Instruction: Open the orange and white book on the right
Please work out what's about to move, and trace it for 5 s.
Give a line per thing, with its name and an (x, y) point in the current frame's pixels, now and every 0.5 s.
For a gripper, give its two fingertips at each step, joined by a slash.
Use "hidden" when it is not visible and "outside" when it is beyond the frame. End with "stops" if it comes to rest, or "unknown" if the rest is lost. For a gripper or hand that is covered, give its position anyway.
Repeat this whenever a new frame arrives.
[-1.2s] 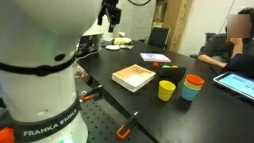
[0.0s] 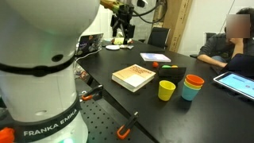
orange and white book: (133, 77) (133, 77) (133, 77) (133, 77) (133, 77) (133, 77) (133, 77) (133, 76) (132, 74) (130, 70) (129, 72)
yellow plastic cup: (166, 90) (166, 90) (166, 90) (168, 91) (171, 92) stops
gripper: (125, 44)/(115, 37) (136, 61)/(125, 54) (144, 72)/(134, 64) (152, 81)/(142, 71) (146, 84)/(138, 74) (144, 82)/(136, 72) (145, 78)/(137, 68) (144, 69)/(135, 61) (136, 58)/(127, 52) (123, 54)/(116, 46) (111, 54)/(105, 44)

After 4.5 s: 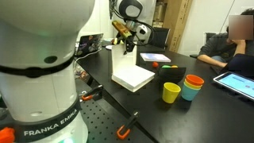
gripper: (124, 54)/(117, 46) (112, 53)/(105, 44) (126, 61)/(118, 53) (140, 72)/(132, 63) (140, 78)/(133, 69) (142, 83)/(134, 73) (139, 84)/(132, 74) (138, 83)/(131, 73) (135, 79)/(128, 70) (130, 72)/(122, 63) (122, 67)/(114, 58)

